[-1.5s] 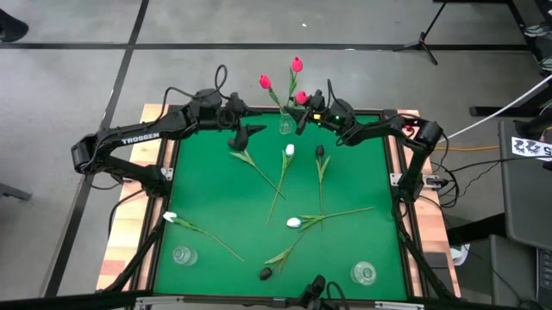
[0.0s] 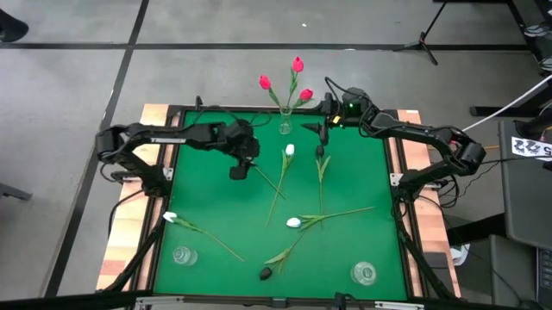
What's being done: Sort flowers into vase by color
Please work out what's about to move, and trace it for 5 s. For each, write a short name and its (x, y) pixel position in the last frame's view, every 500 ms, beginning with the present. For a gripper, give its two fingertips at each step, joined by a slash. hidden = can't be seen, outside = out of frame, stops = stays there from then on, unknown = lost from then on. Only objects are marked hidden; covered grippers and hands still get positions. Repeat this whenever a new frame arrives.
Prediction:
black tulip: (253, 164) (253, 166) (254, 167) hidden (261, 138) (271, 134) (284, 129) (288, 129) (288, 131) (295, 111) (320, 147)
robot's left gripper: (259, 153)/(257, 166) (256, 159)/(252, 171) (251, 166)/(251, 166) (251, 162)/(250, 162) (263, 145)/(263, 145) (275, 139)/(274, 139) (293, 132)/(292, 133) (297, 134)/(297, 134) (300, 137)/(298, 138) (298, 133)/(296, 142) (283, 117)/(285, 127)
robot's right gripper: (301, 124)/(303, 113) (302, 131)/(302, 120) (306, 130)/(306, 119) (314, 142)/(314, 131) (310, 158)/(310, 146) (303, 156)/(303, 143) (300, 154)/(301, 142) (301, 150)/(302, 142) (302, 148)/(302, 148) (303, 122)/(303, 122) (330, 153)/(330, 152)

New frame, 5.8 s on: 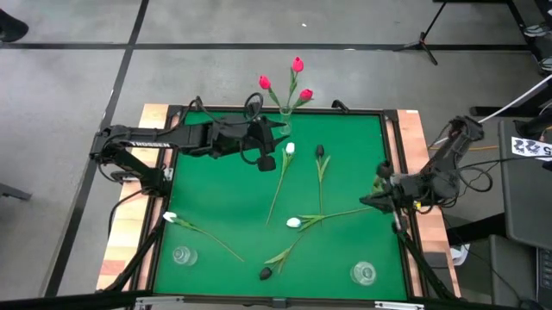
black tulip: (377, 189) (396, 220) (397, 240) (390, 248) (383, 252) (379, 250) (375, 247) (372, 239) (369, 232) (364, 228) (363, 228)
robot's right gripper: (360, 203)/(360, 203) (383, 238)/(383, 238) (386, 257)/(386, 257) (378, 268)/(378, 268) (371, 270)/(371, 270) (369, 265)/(368, 264) (367, 265)/(365, 257) (369, 266)/(364, 252) (366, 258)/(363, 244) stops

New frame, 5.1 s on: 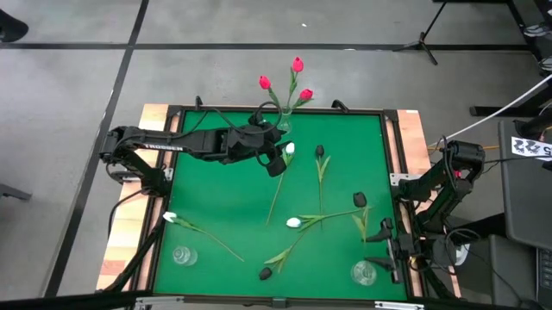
black tulip: (362, 228) (364, 244) (363, 250) (364, 246) (364, 242) (356, 243) stops
clear glass vase: (363, 274) (365, 272) (363, 252) stops
robot's left gripper: (287, 133)/(291, 141) (287, 133)/(291, 141) (287, 132)/(291, 141) (286, 129)/(290, 137) (285, 127)/(290, 135) (285, 124)/(289, 133) (285, 124)/(289, 133) (284, 125)/(289, 133) (279, 121)/(283, 128) (280, 125)/(283, 133) (278, 128)/(280, 136)
robot's right gripper: (365, 259)/(362, 243) (363, 253)/(363, 251) (363, 252)/(363, 251) (363, 250)/(363, 250) (364, 245)/(364, 244) (365, 251)/(364, 240) (372, 255)/(369, 237) (355, 203)/(360, 191) (363, 155)/(370, 149) (365, 153)/(370, 143) (359, 180)/(363, 173)

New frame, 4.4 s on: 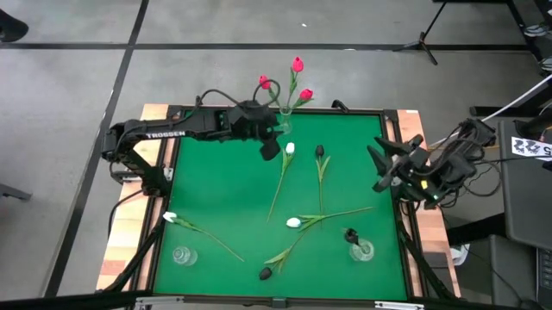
black tulip: (321, 178) (321, 178) (321, 178) (321, 178) (321, 178) (321, 178) (321, 178) (321, 178) (322, 178) (321, 179) (323, 166)
robot's left gripper: (280, 124)/(284, 132) (279, 127)/(281, 135) (273, 131)/(275, 139) stops
robot's right gripper: (366, 147)/(373, 139) (363, 178)/(365, 170) (338, 183)/(343, 177) (324, 183)/(330, 175) (317, 188)/(326, 179) (320, 185)/(326, 181) (322, 183)/(322, 182) (318, 191)/(326, 185) (318, 190)/(327, 185) (323, 188)/(323, 188) (321, 180)/(321, 179)

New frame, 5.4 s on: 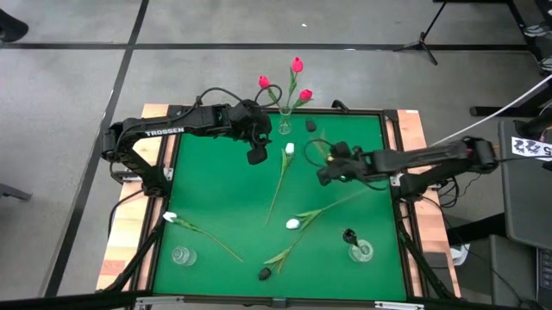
black tulip: (326, 152) (341, 165) (355, 177) (368, 185) (376, 200) (369, 214) (366, 222) (362, 229) (361, 231) (360, 233) (359, 235)
robot's left gripper: (270, 133)/(272, 141) (270, 134)/(272, 141) (270, 134)/(272, 141) (270, 134)/(273, 141) (269, 132)/(272, 139) (271, 130)/(275, 137) (272, 130)/(275, 137) (272, 130)/(275, 136) (276, 126)/(280, 133) (276, 126)/(280, 133) (268, 151)/(269, 158)
robot's right gripper: (326, 162)/(326, 162) (336, 166)/(336, 166) (353, 186)/(353, 186) (364, 197)/(364, 197) (371, 214)/(371, 214) (367, 225)/(367, 225) (364, 230)/(364, 230) (362, 235)/(362, 235) (361, 242)/(362, 237) (362, 245)/(362, 235) (367, 237)/(366, 227)

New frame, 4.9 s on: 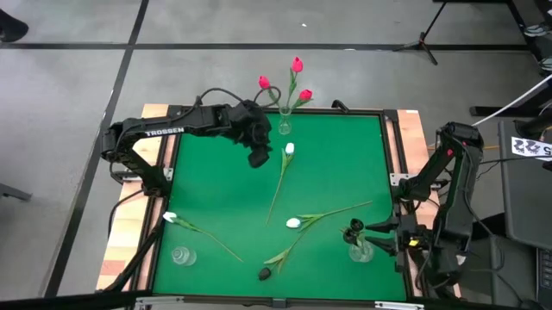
black tulip: (286, 252) (286, 252) (286, 252) (286, 252) (286, 252) (286, 252) (286, 252) (286, 252) (285, 249) (282, 241) (275, 227)
white tulip: (322, 216) (322, 216) (322, 216) (322, 216) (322, 216) (322, 216) (322, 216) (322, 216) hidden (318, 212) (317, 204)
robot's left gripper: (270, 144)/(272, 151) (269, 166)/(268, 174) (269, 166)/(269, 174) (269, 166)/(269, 174) (261, 170)/(261, 178) (254, 154)/(254, 162) stops
robot's right gripper: (365, 239)/(365, 229) (371, 225)/(370, 215) (365, 177)/(367, 167) (337, 165)/(338, 154) (299, 201)/(294, 192) (306, 229)/(298, 223) (301, 243)/(293, 237) (299, 246)/(293, 240) (299, 239)/(298, 239) (297, 239)/(297, 239) (289, 224)/(289, 224)

